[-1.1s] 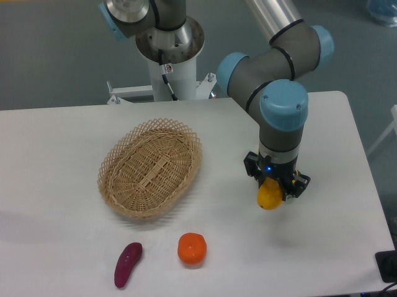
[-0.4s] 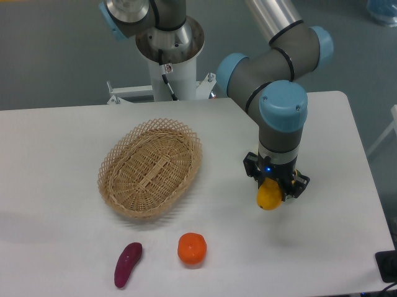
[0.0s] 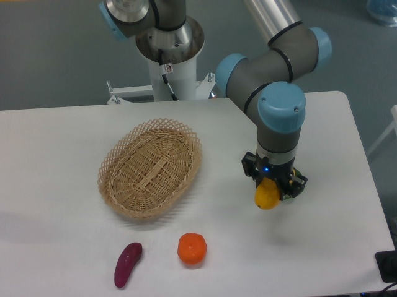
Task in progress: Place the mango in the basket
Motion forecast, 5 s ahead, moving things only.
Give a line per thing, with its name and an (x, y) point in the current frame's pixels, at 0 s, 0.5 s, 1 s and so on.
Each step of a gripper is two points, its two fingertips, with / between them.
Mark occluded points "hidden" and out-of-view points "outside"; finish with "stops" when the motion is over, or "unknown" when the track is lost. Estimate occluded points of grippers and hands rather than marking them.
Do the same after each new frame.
yellow mango: (275, 186) (246, 178) (193, 171) (164, 167) (148, 168) (139, 173) (139, 176) (141, 184) stops
gripper: (279, 195)/(265, 188) (249, 186)/(237, 179) (195, 180)/(184, 171) (165, 172)/(156, 163) (142, 172)/(132, 164) (140, 181)/(127, 170) (142, 184)/(127, 170) (152, 190)/(129, 168) (204, 188)/(175, 170) (262, 179)/(233, 160) (288, 167)/(262, 147)

